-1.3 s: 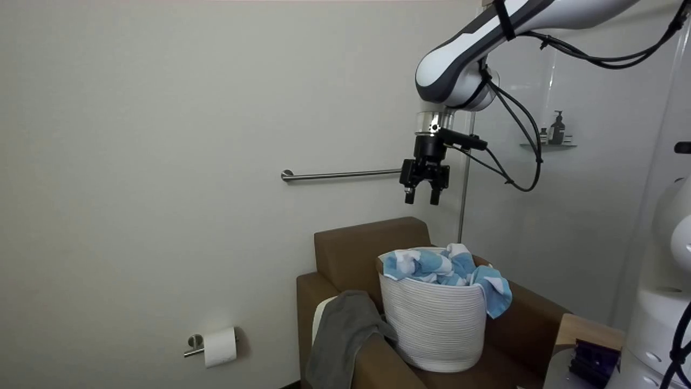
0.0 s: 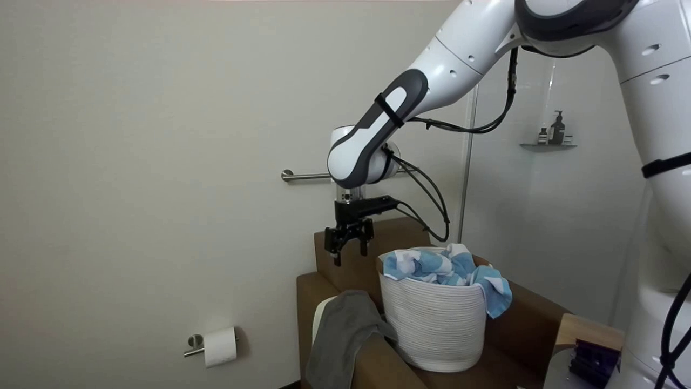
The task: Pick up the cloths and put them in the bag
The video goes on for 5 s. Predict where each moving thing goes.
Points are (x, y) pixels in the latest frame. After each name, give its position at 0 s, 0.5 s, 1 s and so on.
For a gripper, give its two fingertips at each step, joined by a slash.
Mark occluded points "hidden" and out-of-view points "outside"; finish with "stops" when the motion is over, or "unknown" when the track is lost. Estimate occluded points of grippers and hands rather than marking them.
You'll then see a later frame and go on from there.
dark grey towel: (345, 336) (345, 336) (345, 337) (345, 339) (343, 320) (338, 273) (363, 234) (421, 233) (446, 259) (446, 266) (446, 266)
gripper: (363, 256)/(339, 266) (376, 300)/(352, 308) (364, 324)/(342, 333) (357, 334)/(345, 339) (349, 318)/(346, 319) (337, 263)/(334, 263) (367, 200)/(364, 200) (435, 200)/(431, 201) (458, 237)/(448, 240) (458, 245)/(438, 252) (409, 230)/(386, 234)

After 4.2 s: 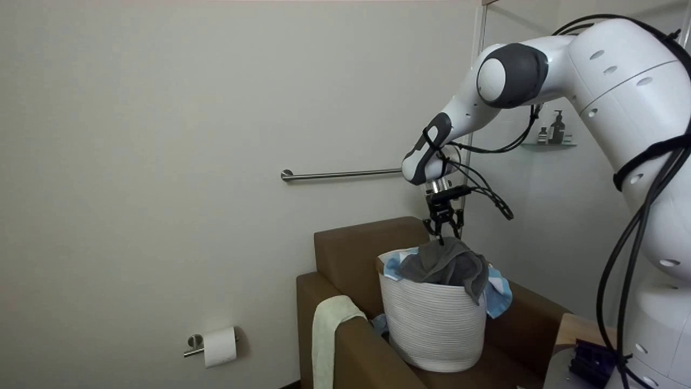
pale green towel: (329, 334) (329, 334) (329, 334) (329, 334) (329, 334) (329, 335) (328, 336) (326, 336) (321, 335) (315, 332) (312, 304)
gripper: (458, 241)/(444, 245) (447, 244)/(423, 249) (382, 232)/(359, 235) (350, 293)/(324, 303) (372, 331)/(347, 344) (357, 318)/(333, 326) (348, 325)/(330, 330) (339, 329)/(332, 330) (324, 323)/(321, 324) (305, 302)/(302, 302) (306, 259)/(304, 259)

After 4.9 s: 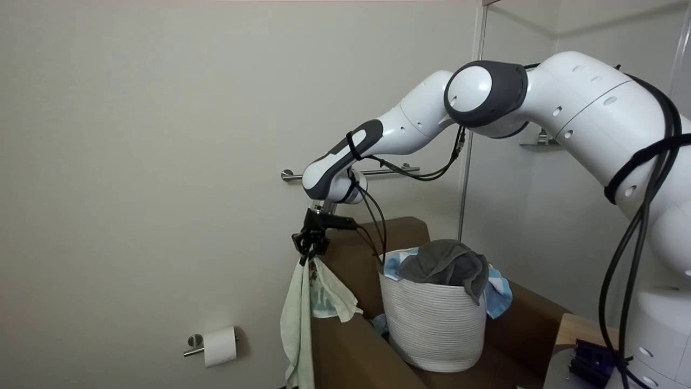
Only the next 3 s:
pale green towel: (311, 312) (322, 253) (356, 207) (397, 217) (437, 226) (452, 247) (451, 256)
gripper: (305, 266)/(303, 266) (320, 203)/(318, 203) (360, 152)/(358, 152) (418, 141)/(416, 142) (458, 154)/(456, 155) (472, 175)/(458, 182) (457, 215)/(432, 228)

